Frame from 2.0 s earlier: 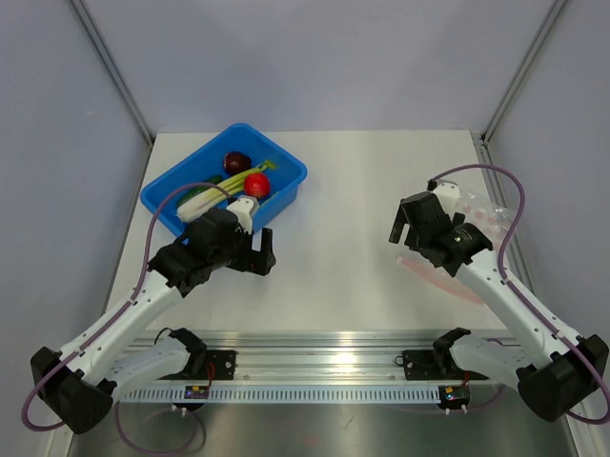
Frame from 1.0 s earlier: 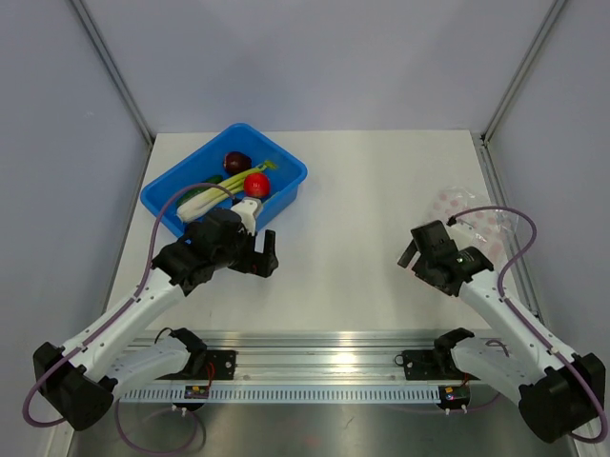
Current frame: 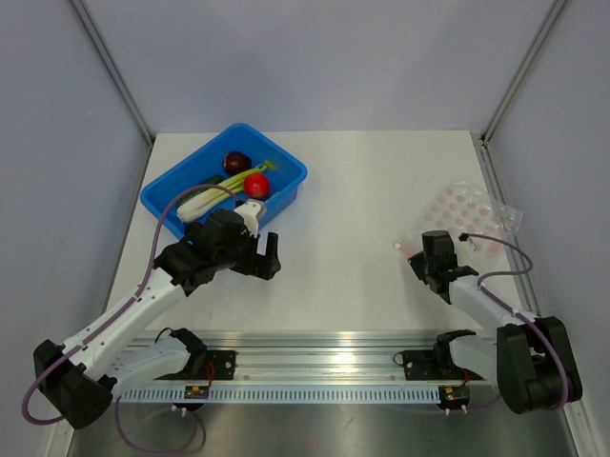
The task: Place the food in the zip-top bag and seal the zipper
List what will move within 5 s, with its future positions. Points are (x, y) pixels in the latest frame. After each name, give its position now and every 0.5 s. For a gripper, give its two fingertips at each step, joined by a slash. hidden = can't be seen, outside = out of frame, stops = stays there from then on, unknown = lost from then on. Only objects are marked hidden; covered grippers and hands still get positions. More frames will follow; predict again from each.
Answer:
clear zip-top bag with pink dots: (459, 236) (459, 236) (459, 236) (459, 236) (459, 236) (459, 236) (463, 235) (453, 227) (399, 215) (369, 232) (359, 234)
robot's left gripper: (249, 256)/(280, 266) (250, 258)/(280, 267) (251, 259)/(282, 269) (255, 261)/(285, 272) (257, 263)/(286, 274) (259, 264)/(288, 276) (260, 264)/(289, 276) (260, 264)/(289, 275) (295, 244)/(321, 253) (321, 232)/(345, 235) (336, 236)/(336, 236)
robot's right gripper: (413, 261)/(413, 261) (380, 214)/(384, 218) (407, 232)/(425, 230) (423, 258)/(440, 249) (423, 261)/(439, 251) (420, 267)/(436, 255) (430, 264)/(440, 256) (429, 247)/(429, 247) (379, 210)/(379, 210) (348, 224)/(348, 224) (356, 224)/(356, 224)

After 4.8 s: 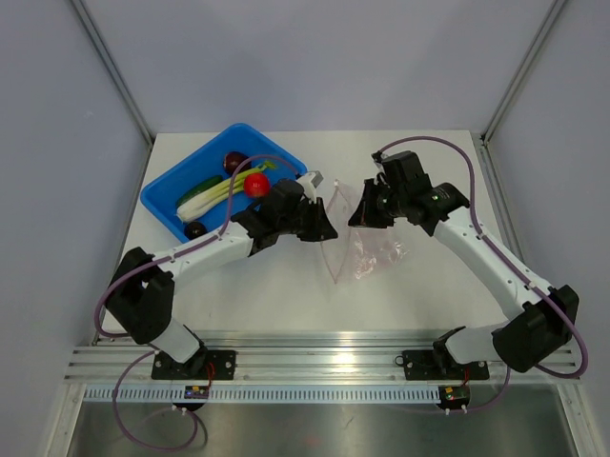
clear zip-top bag with pink dots: (360, 235) (358, 232) (355, 225) (351, 205) (352, 213) (357, 244) (357, 241) (356, 237) (363, 236) stops
robot's left gripper: (336, 235)/(337, 235) (336, 233)/(336, 233) (334, 232)/(334, 232) (331, 200)/(331, 200) (330, 231)/(330, 231) (339, 238)/(339, 238) (340, 234)/(340, 234) (334, 231)/(334, 231) (320, 222)/(343, 225) (287, 186)/(312, 190) (218, 177)/(250, 169)
robot's right gripper: (351, 223)/(351, 223) (346, 226)/(365, 227) (353, 227)/(354, 227) (382, 190)/(382, 190) (384, 219)/(384, 219) (357, 226)/(368, 226) (353, 228)/(365, 228) (361, 229)/(361, 229) (358, 223)/(358, 223) stops

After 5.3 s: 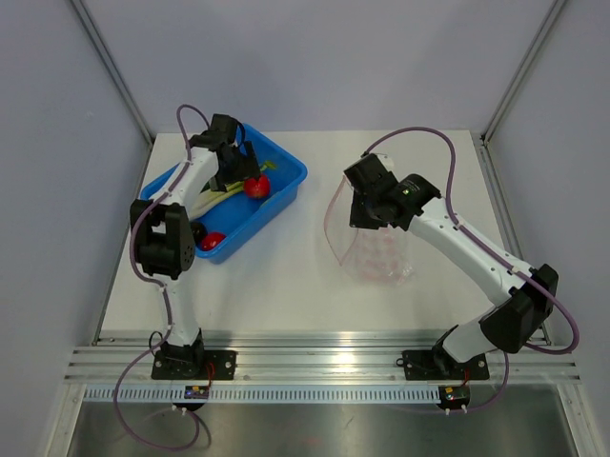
clear zip-top bag with pink dots: (367, 235) (365, 234) (365, 234) (364, 234) (363, 234) (362, 233) (362, 233) (362, 233) (348, 225) (323, 219) (317, 219)
bright red apple: (256, 185) (256, 185) (258, 185) (253, 191) (248, 198) (252, 194) (247, 180) (241, 165) (237, 170) (243, 171) (250, 176)
robot's left gripper: (228, 190)/(256, 180) (242, 188)/(268, 177) (248, 184)/(265, 178) (242, 177)/(253, 174) (232, 191)/(260, 184) (235, 197)/(262, 190) (244, 192)/(262, 187) (231, 168)/(251, 162) (224, 172)/(245, 166) (228, 170)/(249, 165) (251, 182)/(268, 175)
robot's right gripper: (356, 223)/(356, 223) (352, 222)/(352, 222) (352, 222)/(352, 222) (352, 222)/(352, 222) (349, 222)/(349, 222) (348, 225)/(348, 225) (348, 225)/(348, 225) (348, 225)/(348, 225) (327, 211)/(327, 211) (284, 202)/(284, 202) (283, 201)/(283, 201)

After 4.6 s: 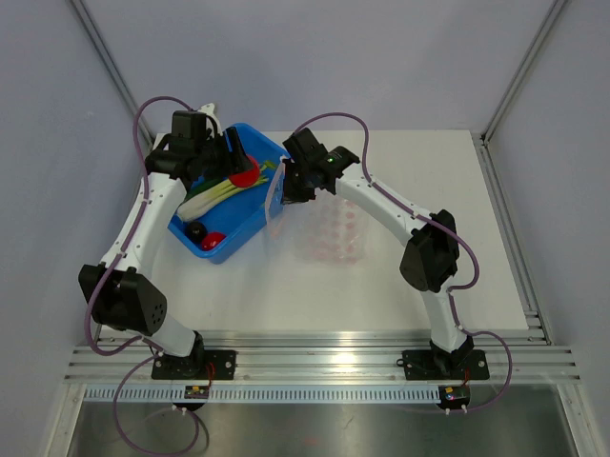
clear zip-top bag with pink dots: (317, 218) (316, 220) (315, 221) (314, 222) (309, 218) (311, 216) (311, 218) (314, 223) (323, 227) (329, 228) (334, 228)
bright red apple: (244, 170) (252, 178) (260, 185) (267, 192) (270, 198) (313, 229) (317, 233) (323, 238) (332, 242) (338, 242) (341, 242)
robot's left gripper: (230, 171)/(251, 166) (254, 186)/(271, 179) (257, 190)/(274, 183) (257, 194)/(274, 187) (254, 198)/(277, 189) (245, 185)/(271, 180) (207, 199)/(225, 174) (203, 212)/(214, 185) (229, 188)/(254, 173) (224, 213)/(251, 203) (202, 230)/(228, 218)
robot's right gripper: (283, 203)/(283, 203) (283, 201)/(283, 201) (284, 202)/(284, 202) (277, 196)/(277, 196) (272, 187)/(272, 187) (286, 196)/(286, 196) (297, 201)/(297, 201) (300, 206)/(300, 206) (307, 212)/(307, 212) (325, 209)/(325, 209) (325, 211)/(325, 211)

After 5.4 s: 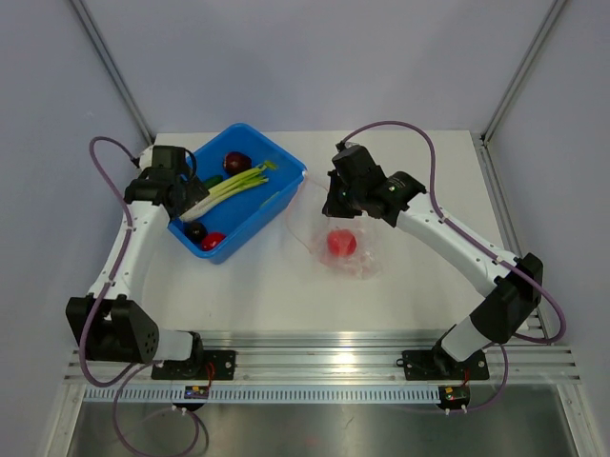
blue plastic bin: (224, 191) (225, 191) (228, 184) (248, 180) (250, 183) (234, 183) (221, 187) stops
celery bunch: (221, 192) (222, 192) (221, 184) (244, 179) (248, 182) (231, 182) (217, 187) stops
green cucumber: (199, 190) (199, 189) (197, 179) (224, 169) (229, 171) (210, 179) (194, 187) stops
dark red apple: (236, 163) (237, 162) (241, 161) (277, 166) (280, 162) (254, 155) (233, 155) stops
red tomato: (213, 243) (214, 240) (208, 226) (251, 206) (279, 189) (261, 183) (246, 183) stops
small dark plum: (194, 230) (196, 230) (192, 214) (251, 190) (300, 191) (282, 175) (267, 171) stops
robot's left gripper: (173, 216)/(198, 197) (176, 244)/(189, 229) (172, 209)/(176, 205) (190, 182)/(194, 179) (191, 196)/(195, 193) (178, 219)/(182, 216) (171, 250)/(189, 229) (173, 182)/(197, 161) (185, 201)/(197, 178) (196, 220)/(198, 196) (198, 214)/(196, 190)

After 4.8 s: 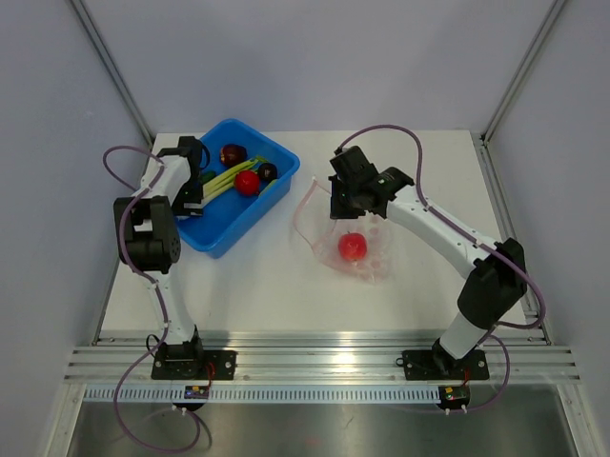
clear zip-top bag with pink dots: (343, 233) (343, 233) (343, 233) (344, 233) (344, 233) (346, 233) (347, 231) (334, 225) (322, 218) (317, 216) (314, 218)
bright red apple: (353, 246) (353, 246) (354, 245) (354, 245) (354, 245) (356, 245) (357, 244) (341, 239) (326, 234) (321, 232) (320, 234)
celery bunch: (217, 187) (217, 187) (215, 185) (209, 180) (204, 175) (204, 149) (204, 120) (215, 130) (234, 144) (247, 148) (251, 148)
red tomato: (246, 183) (246, 183) (245, 181) (241, 190) (236, 199) (235, 200) (235, 196) stops
robot's left gripper: (196, 217)/(194, 192) (199, 212)/(197, 188) (198, 203)/(197, 193) (194, 195)/(194, 195) (184, 182)/(184, 182) (178, 135)/(178, 135) (178, 103)/(178, 103) (200, 110)/(200, 110) (209, 122)/(209, 122) (222, 121)/(222, 121) (233, 126)/(233, 126)
robot's right gripper: (334, 216)/(334, 216) (335, 219)/(335, 219) (335, 221)/(335, 221) (334, 222)/(334, 222) (334, 222)/(334, 222) (334, 220)/(334, 220) (330, 214)/(330, 214) (322, 203)/(322, 203) (315, 196)/(315, 196) (310, 198)/(310, 198) (308, 199)/(308, 199)

